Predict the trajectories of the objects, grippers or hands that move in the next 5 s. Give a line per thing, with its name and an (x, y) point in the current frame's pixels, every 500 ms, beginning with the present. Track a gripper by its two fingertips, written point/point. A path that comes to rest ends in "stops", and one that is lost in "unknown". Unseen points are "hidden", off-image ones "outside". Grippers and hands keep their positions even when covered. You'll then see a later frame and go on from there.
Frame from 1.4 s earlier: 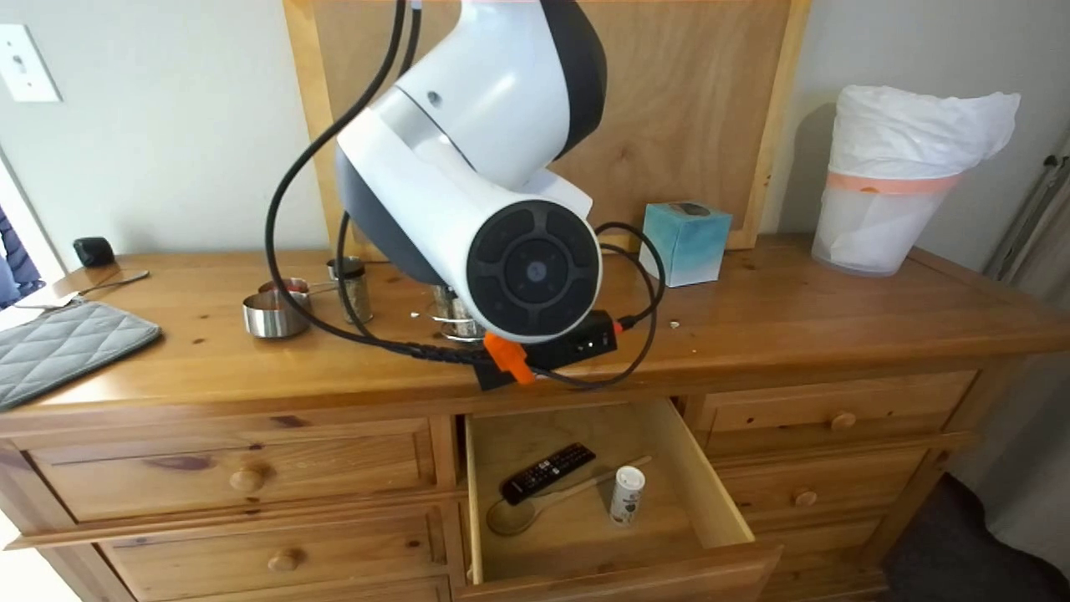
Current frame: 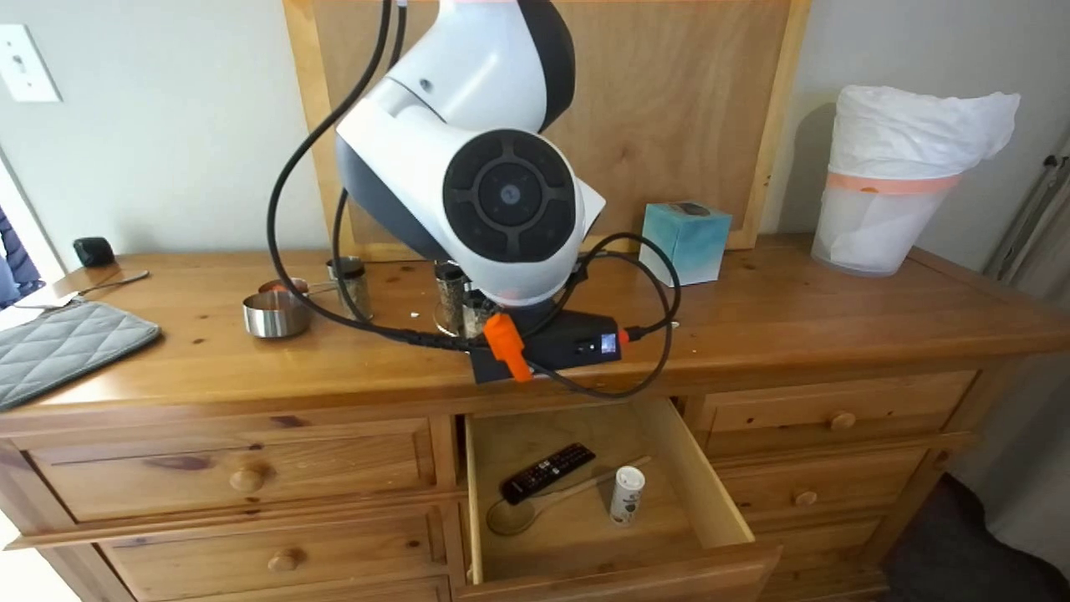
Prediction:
gripper: (541, 291)/(508, 297) (541, 293)/(508, 296) (557, 296)/(522, 295) (575, 282)/(540, 276) (622, 255)/(585, 248) (662, 205)/(625, 200) (693, 225)/(660, 218) (716, 274)/(685, 266) (722, 304)/(688, 295) (729, 304)/(670, 288) (751, 288)/(687, 269)

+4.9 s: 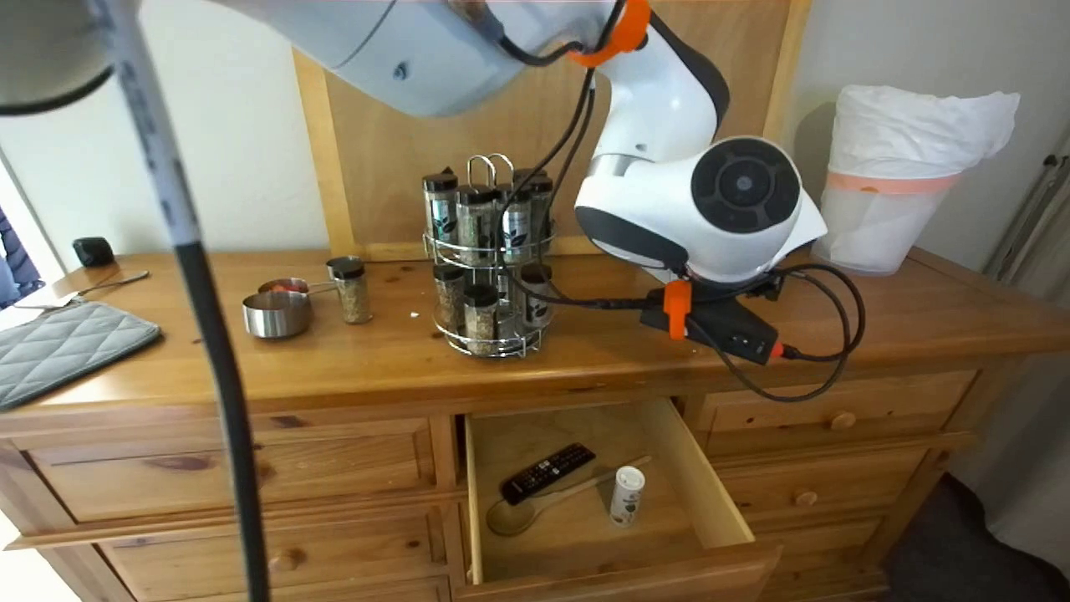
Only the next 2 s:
gripper: (744, 293)/(683, 275) (775, 257)/(702, 241) (808, 185)/(709, 190) (716, 80)/(612, 115) (611, 72)/(513, 100)

